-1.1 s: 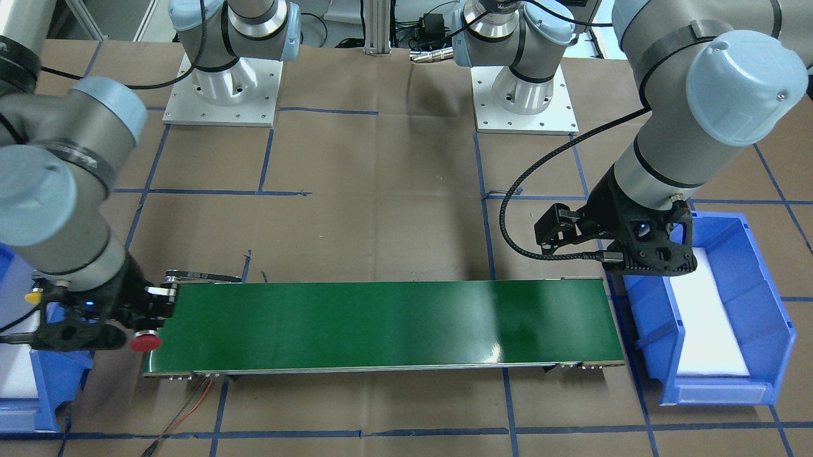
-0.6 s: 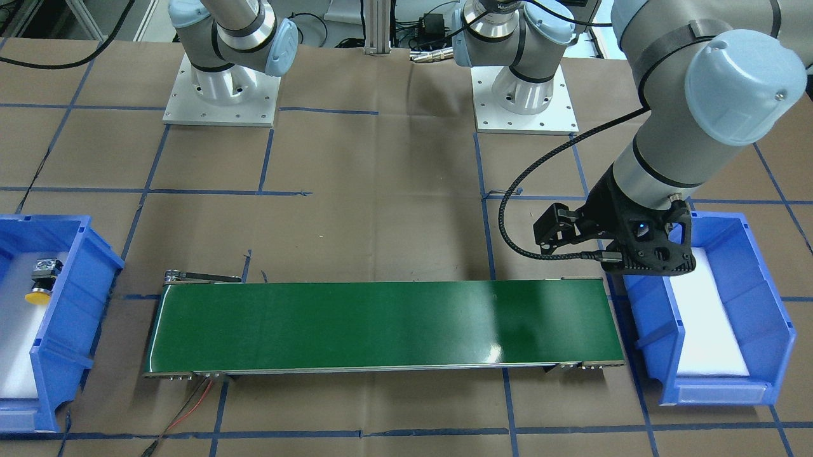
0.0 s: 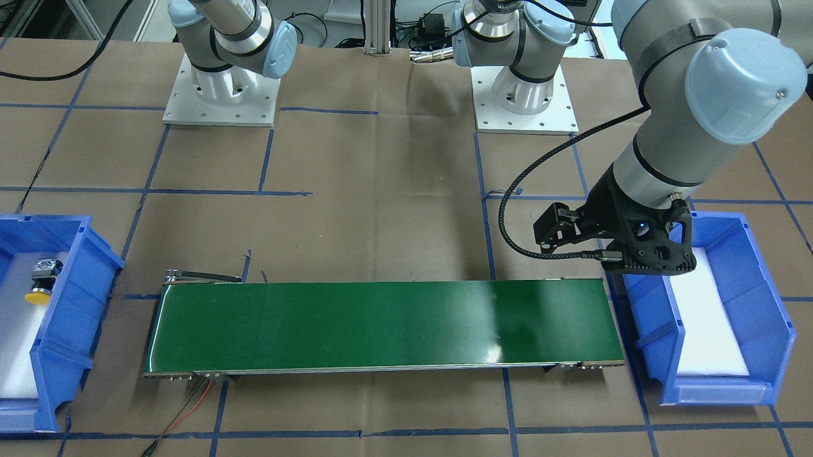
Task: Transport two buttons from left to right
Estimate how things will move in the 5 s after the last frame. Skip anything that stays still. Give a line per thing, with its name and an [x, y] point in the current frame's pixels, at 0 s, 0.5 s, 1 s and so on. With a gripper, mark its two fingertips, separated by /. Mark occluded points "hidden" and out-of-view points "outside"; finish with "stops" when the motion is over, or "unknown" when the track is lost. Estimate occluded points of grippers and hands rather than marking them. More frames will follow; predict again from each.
robot's left gripper: [606, 256]/[546, 253] [605, 256]/[546, 253] [605, 256]/[546, 253] [605, 256]/[546, 253] [605, 256]/[546, 253] [606, 256]/[546, 253] [603, 251]/[544, 248] [627, 248]/[567, 243] [620, 252]/[561, 252] [608, 252]/[550, 254] [601, 252]/[543, 255]
robot's right gripper: outside [29, 341]/[5, 341] [31, 341]/[8, 341] [32, 341]/[5, 340] [31, 341]/outside [4, 326]/outside [79, 275]/[14, 276] [194, 186]/[130, 185] [253, 160]/[190, 157] stops

